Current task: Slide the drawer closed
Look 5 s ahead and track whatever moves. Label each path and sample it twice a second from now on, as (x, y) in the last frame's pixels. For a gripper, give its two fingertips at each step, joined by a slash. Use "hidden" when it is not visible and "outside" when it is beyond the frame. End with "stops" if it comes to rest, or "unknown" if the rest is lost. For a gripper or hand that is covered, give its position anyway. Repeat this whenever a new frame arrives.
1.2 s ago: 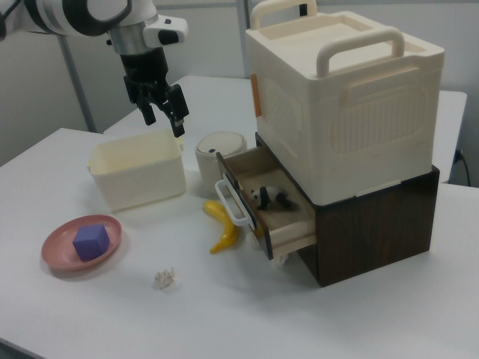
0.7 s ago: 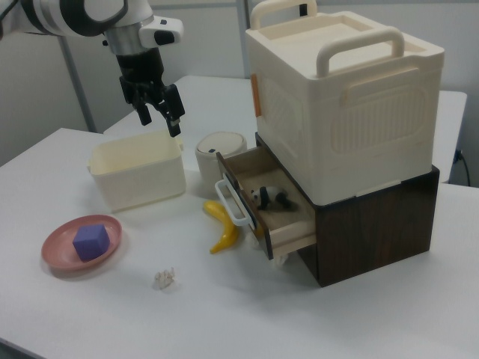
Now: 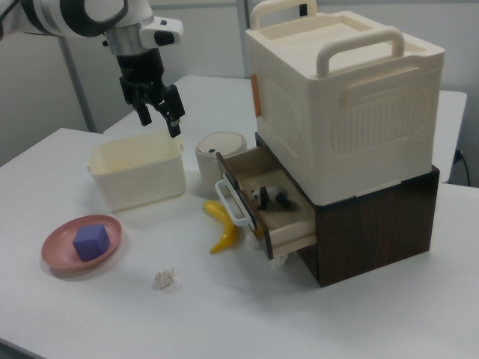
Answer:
wooden drawer with white handle: (265, 200) (265, 200) (265, 200) (265, 200) (265, 200) (266, 200) (273, 198) (280, 195) (284, 194) (286, 193) (288, 192)
gripper: (177, 136)/(151, 126) (177, 136)/(151, 126) (175, 139)/(149, 129) (171, 159)/(150, 150) (179, 174)/(176, 172) (184, 206)/(184, 206) (210, 224)/(210, 224) (245, 221)/(245, 221) (273, 214)/(273, 214) (282, 214)/(282, 213) (245, 211)/(245, 210)

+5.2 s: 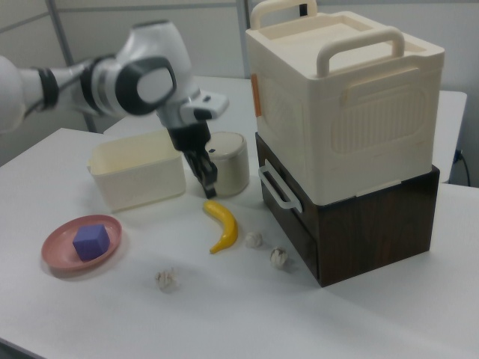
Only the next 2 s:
gripper: (214, 197)/(214, 197) (196, 157)/(195, 157) (204, 144)/(180, 137) (190, 143)/(156, 135) (193, 141)/(159, 133)

